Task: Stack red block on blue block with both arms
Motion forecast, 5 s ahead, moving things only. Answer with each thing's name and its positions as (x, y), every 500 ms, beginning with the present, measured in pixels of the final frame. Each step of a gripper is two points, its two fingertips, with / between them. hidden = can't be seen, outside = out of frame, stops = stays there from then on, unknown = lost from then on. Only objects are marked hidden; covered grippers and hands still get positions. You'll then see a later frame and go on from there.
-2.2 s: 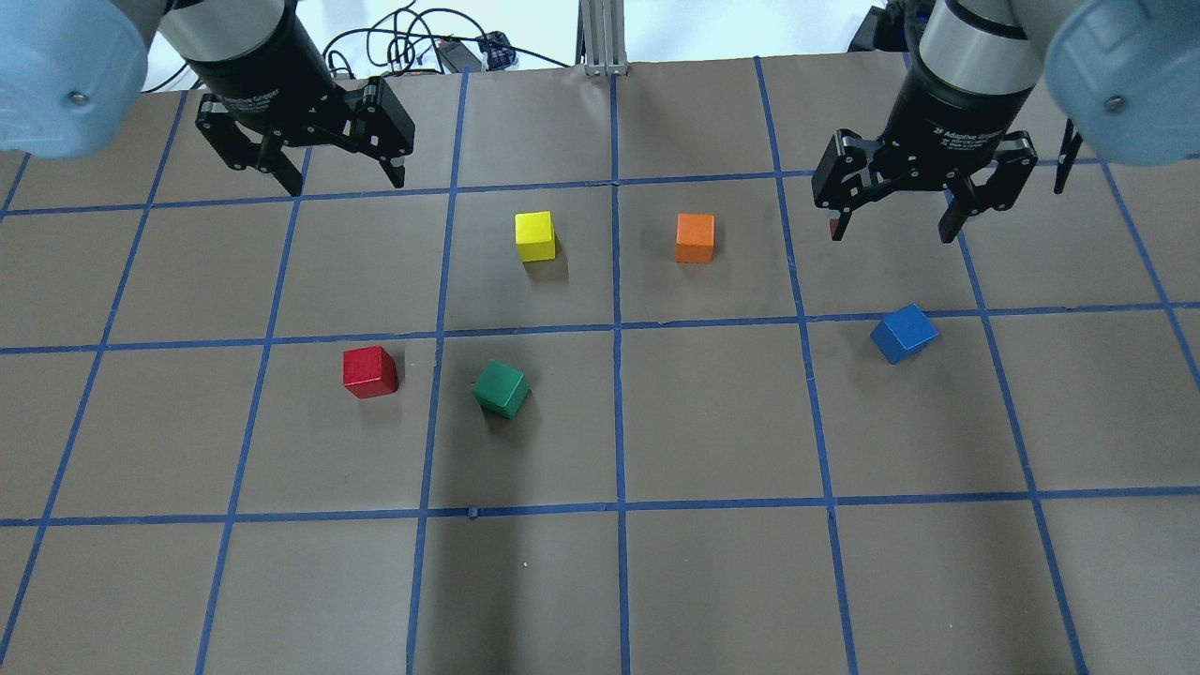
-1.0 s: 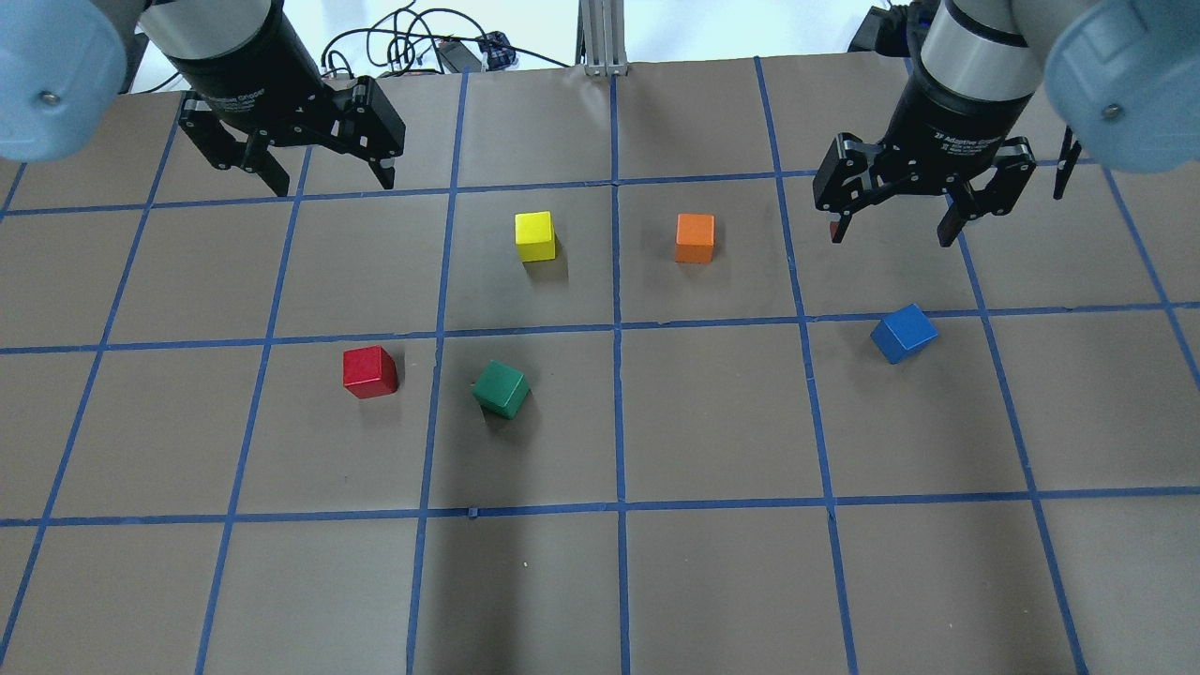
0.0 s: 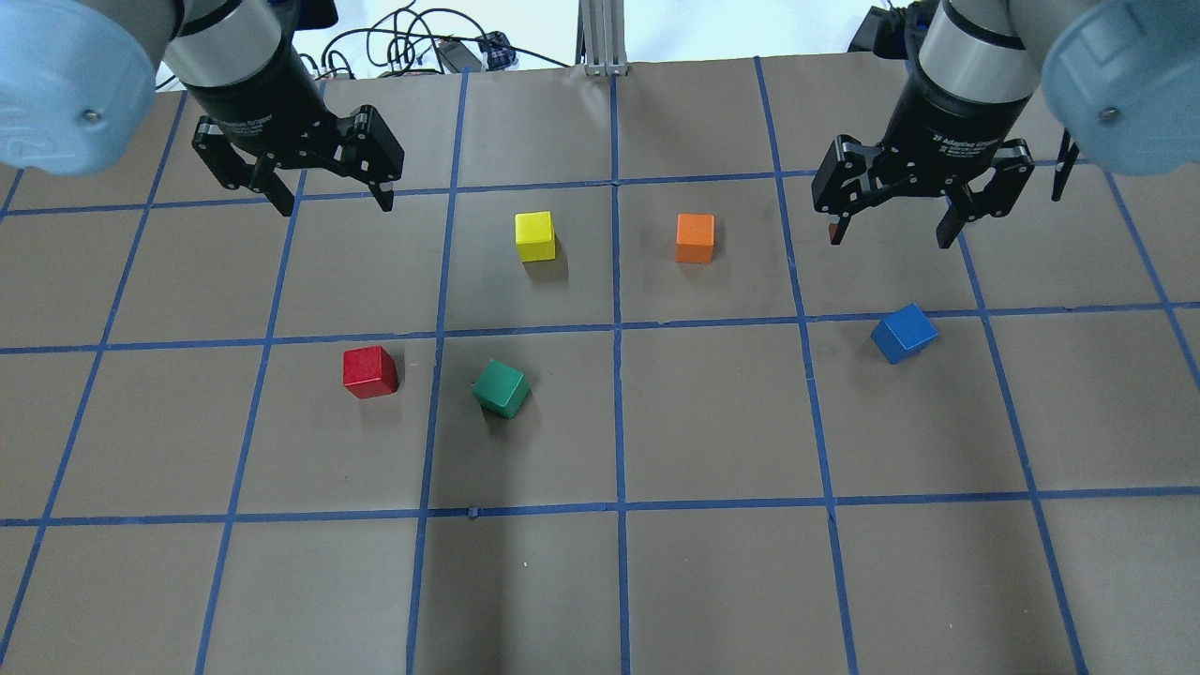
red block: (369, 371) (369, 371) (369, 367) (368, 363) (366, 348) (429, 297) (532, 299) (618, 309) stops
robot's left gripper: (293, 209)/(384, 204) (305, 290)/(380, 282) (328, 353)/(396, 343) (338, 367)/(392, 360) (342, 342)/(381, 337) (392, 288)/(433, 282) (545, 299)/(584, 288) (595, 306)/(633, 295) (544, 249)/(611, 232) (400, 194)/(480, 186) (321, 204)/(414, 204)
robot's right gripper: (838, 237)/(936, 241) (838, 236)/(937, 240) (839, 236)/(937, 239) (837, 233)/(936, 237) (836, 235)/(935, 238) (835, 237)/(934, 240) (837, 234)/(935, 237) (841, 230)/(939, 234) (839, 230)/(938, 234) (836, 211)/(933, 215) (819, 202)/(912, 206)

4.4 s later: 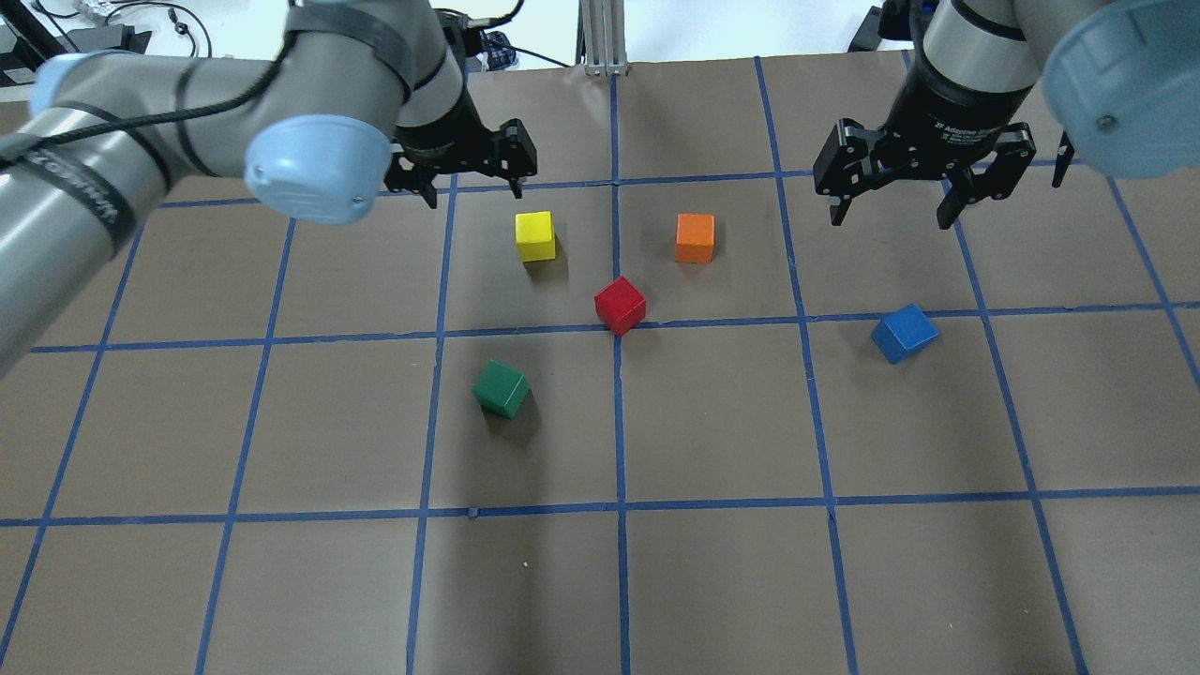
red block: (621, 306) (621, 306) (621, 306) (621, 306) (621, 306) (621, 306) (621, 306) (621, 306) (620, 306) (615, 299) (641, 277)
robot's left gripper: (439, 202)/(516, 191) (336, 195)/(427, 191) (303, 211)/(399, 215) (279, 206)/(379, 211) (272, 209)/(372, 214) (271, 217)/(372, 222) stops
robot's right gripper: (838, 219)/(937, 222) (826, 206)/(920, 210) (770, 192)/(855, 202) (692, 207)/(767, 229) (646, 223)/(708, 259) (626, 246)/(680, 285) (619, 260)/(668, 302) (611, 273)/(658, 314) (605, 280)/(651, 321) (607, 292)/(634, 317) (611, 255)/(639, 280)

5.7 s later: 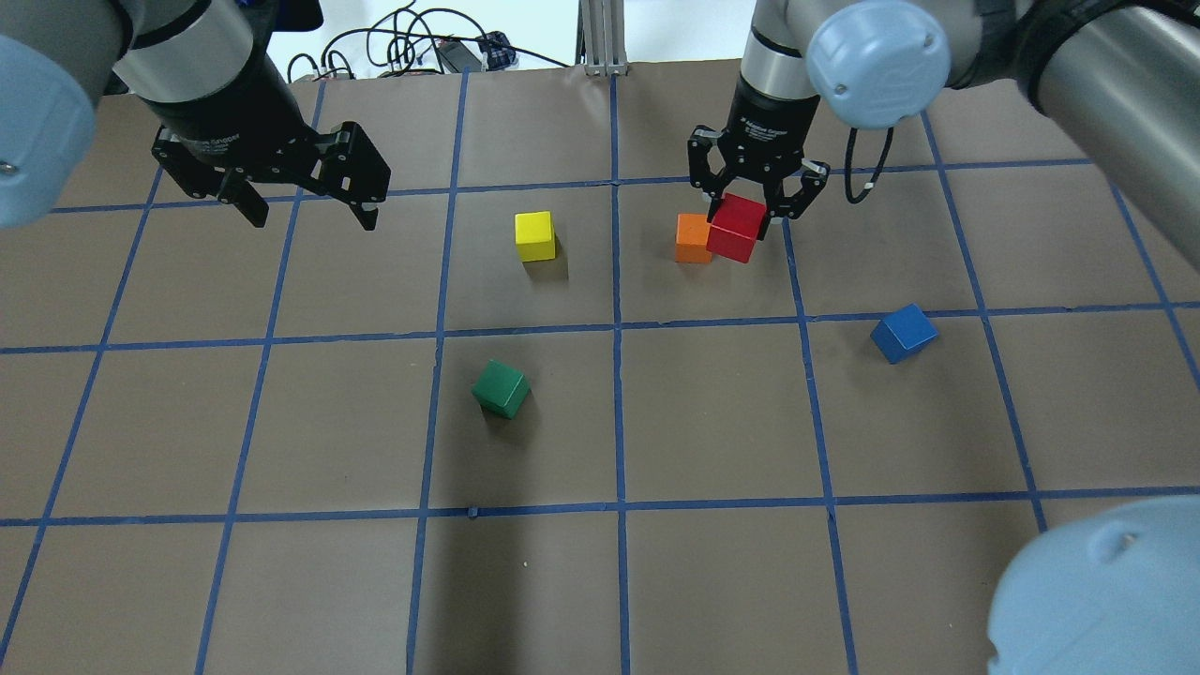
red block: (735, 227) (863, 234) (939, 253) (937, 272) (927, 299) (922, 308) stops
robot's right gripper: (720, 219)/(763, 234) (842, 231)/(892, 236) (917, 246)/(963, 246) (918, 268)/(961, 263) (910, 296)/(950, 289) (901, 312)/(941, 304) (901, 312)/(940, 304) (900, 311)/(941, 303) (893, 308)/(960, 295) (923, 267)/(997, 252) (952, 191)/(1044, 182)

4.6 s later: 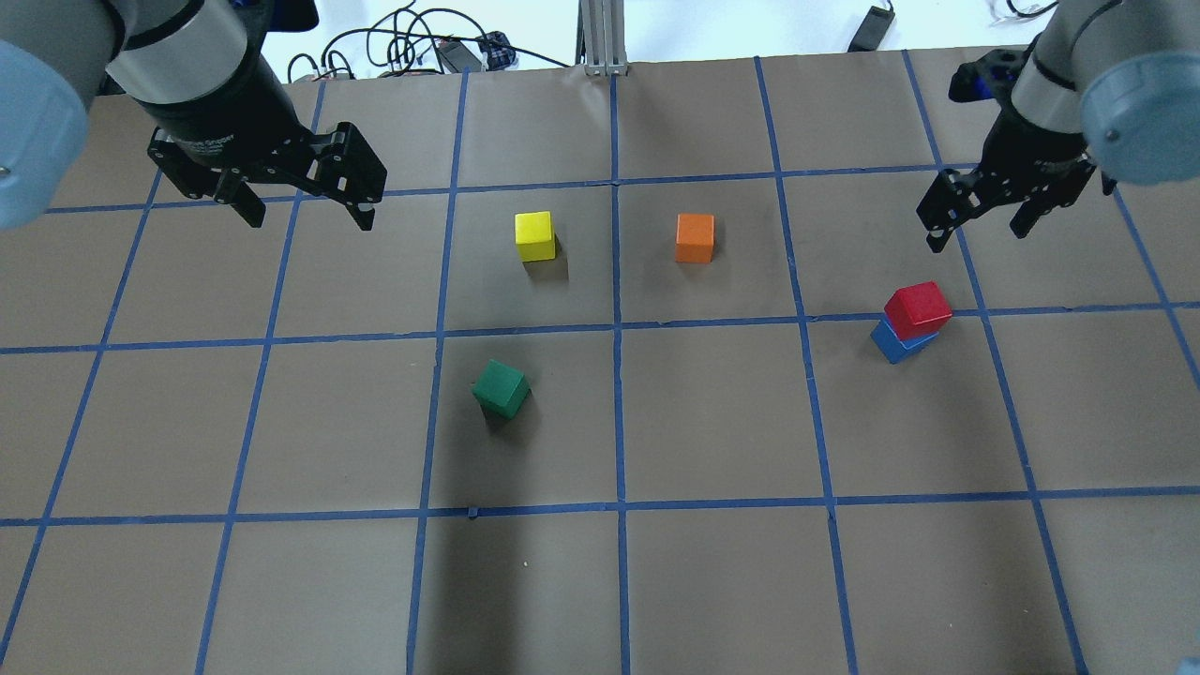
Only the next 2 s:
robot's right gripper: (936, 245)/(1013, 232) (931, 185)/(1026, 175) (875, 195)/(972, 184) (849, 221)/(949, 212) (842, 240)/(942, 232)

